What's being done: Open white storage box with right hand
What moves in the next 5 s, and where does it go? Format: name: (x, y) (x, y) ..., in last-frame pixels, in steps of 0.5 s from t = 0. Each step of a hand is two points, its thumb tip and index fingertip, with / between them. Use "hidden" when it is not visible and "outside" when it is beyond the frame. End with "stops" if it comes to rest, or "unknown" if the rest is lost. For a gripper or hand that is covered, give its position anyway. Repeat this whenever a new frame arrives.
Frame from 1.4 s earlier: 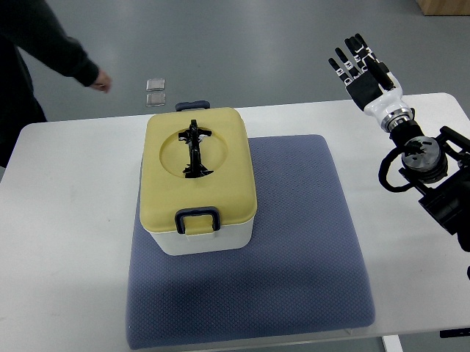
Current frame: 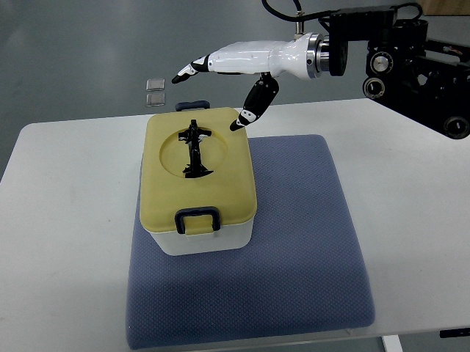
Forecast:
yellow box lid with black handle: (197, 169) (197, 169) (197, 169) (209, 161) (241, 143) (272, 125) (315, 152) (323, 188) (302, 209) (302, 212) (302, 213)
right white and black robot hand: (233, 128)/(173, 81) (218, 142)/(160, 100) (205, 148)/(155, 122) (214, 136)/(177, 130) (253, 113)/(219, 108) (292, 91)/(260, 85) (333, 120)/(304, 116) (333, 160)/(303, 156) (313, 183)/(265, 162) (338, 163)/(289, 130) (342, 94)/(321, 67)

